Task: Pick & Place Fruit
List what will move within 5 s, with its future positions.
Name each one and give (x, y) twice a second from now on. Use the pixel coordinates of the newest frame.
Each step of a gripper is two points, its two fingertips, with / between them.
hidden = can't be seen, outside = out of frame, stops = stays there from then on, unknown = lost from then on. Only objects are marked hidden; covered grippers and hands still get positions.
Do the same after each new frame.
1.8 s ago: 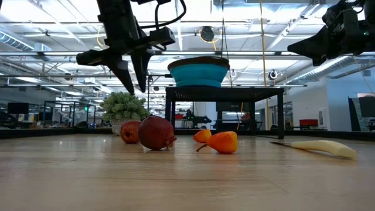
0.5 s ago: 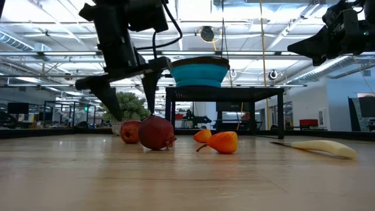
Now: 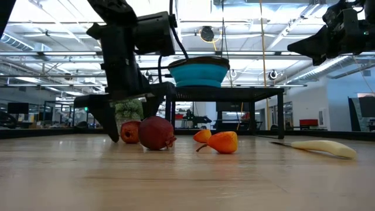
small red pomegranate: (132, 132) (131, 132) (130, 132) (161, 62) (191, 9) hidden hidden hidden hidden hidden hidden
robot's left gripper: (117, 144)/(150, 140) (119, 145)/(147, 141) (124, 142)/(143, 139) (164, 77)/(176, 66) outside outside outside outside outside outside (206, 9)/outside

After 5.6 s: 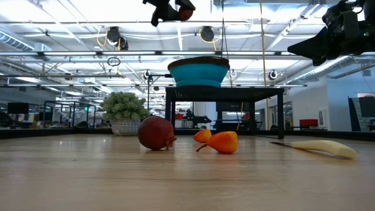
small red pomegranate: (185, 12) (186, 27) (191, 45) (188, 56) (186, 58) hidden hidden hidden hidden hidden hidden
robot's left gripper: (188, 18)/(195, 9) (188, 31)/(195, 24) (194, 50)/(201, 45) (190, 60)/(197, 56) (191, 63)/(197, 60) (191, 66)/(197, 63) (190, 67)/(197, 63) (189, 50)/(197, 44) (191, 19)/(199, 6) outside outside

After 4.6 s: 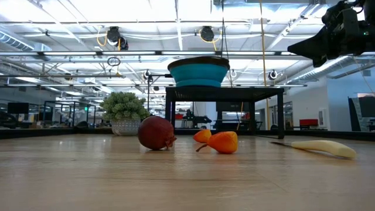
dark red pomegranate: (156, 133) (156, 133) (156, 133) (156, 133) (156, 133) (155, 134) (158, 133) (160, 132) (159, 124) (195, 11) hidden
robot's left gripper: outside outside (176, 65)/(161, 62) (171, 100)/(152, 101) (160, 119)/(139, 123) (157, 130)/(134, 134) (165, 138)/(143, 144) (171, 137)/(152, 143) (168, 129)/(154, 133) (200, 22)/(197, 11) outside

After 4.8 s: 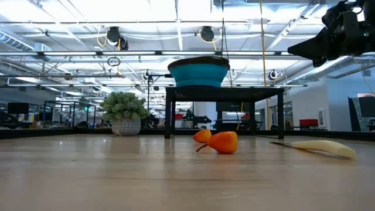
robot's left gripper: outside outside outside outside outside outside (193, 20)/(199, 16) (196, 44)/(201, 42) (191, 60)/(195, 59) (189, 64)/(194, 64) (190, 64)/(195, 63)

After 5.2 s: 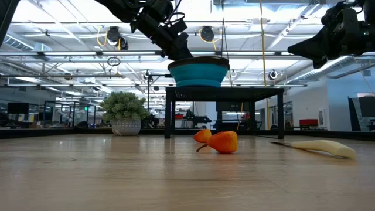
robot's left gripper: (190, 64)/(195, 63) (188, 60)/(193, 60) (191, 27)/(196, 19) outside outside (221, 19)/(227, 5) (217, 91)/(222, 90) (205, 120)/(209, 124) (204, 123)/(206, 127) (205, 127)/(207, 131) (206, 132)/(208, 137)

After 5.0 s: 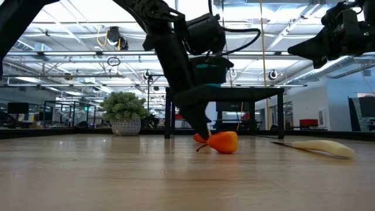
orange pear: (203, 136) (203, 136) (204, 132) (216, 95) (240, 9) hidden hidden hidden (223, 22) hidden hidden
robot's left gripper: (206, 132)/(208, 137) (205, 138)/(208, 144) (206, 140)/(208, 143) (212, 111)/(215, 111) outside outside outside outside (241, 17)/(243, 9) (210, 36)/(213, 35) (185, 60)/(189, 59)

